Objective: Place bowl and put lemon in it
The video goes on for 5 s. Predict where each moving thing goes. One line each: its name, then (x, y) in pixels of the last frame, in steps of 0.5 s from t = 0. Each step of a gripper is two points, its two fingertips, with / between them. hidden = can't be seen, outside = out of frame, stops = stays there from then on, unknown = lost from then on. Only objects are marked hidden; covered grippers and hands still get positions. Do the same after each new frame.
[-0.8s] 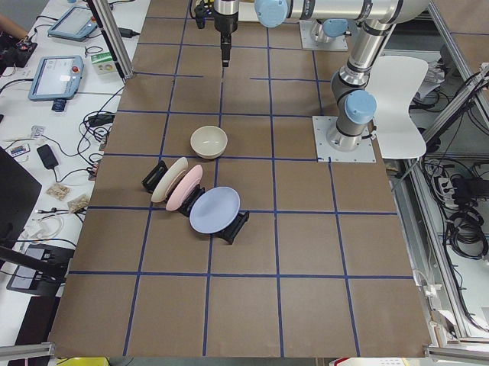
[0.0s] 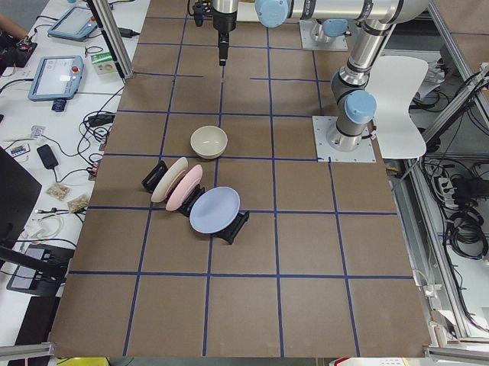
cream bowl: (209, 142) (209, 142) (209, 142) (209, 142) (209, 142) (209, 142) (209, 142) (209, 142) (212, 121) (216, 97) (219, 75)
right gripper: (222, 66)/(222, 61) (222, 88)/(222, 83) (222, 111)/(222, 105) (218, 130)/(218, 124) (212, 147)/(212, 141) (209, 155)/(209, 149) (208, 157)/(208, 152) (207, 160)/(207, 156) (211, 138)/(211, 134) (215, 112)/(215, 108) (219, 88)/(219, 84)

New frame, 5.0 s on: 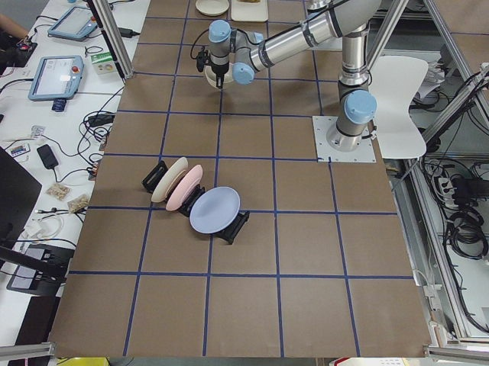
yellow lemon: hidden hidden (219, 9) (219, 19) (217, 38) (217, 55) (219, 66) (220, 71) stops
right gripper: (219, 88)/(219, 85) (218, 86)/(218, 82) (216, 83)/(217, 79) (218, 80)/(219, 76) (224, 78)/(224, 73) (227, 75)/(227, 70) (226, 72)/(226, 67) stops
left gripper: outside outside (213, 14)/(218, 8) (213, 24)/(218, 18) (213, 42)/(217, 36) (214, 58)/(218, 52) (217, 69)/(219, 63) (217, 74)/(220, 66) (217, 75)/(220, 66) (211, 52)/(216, 44) outside

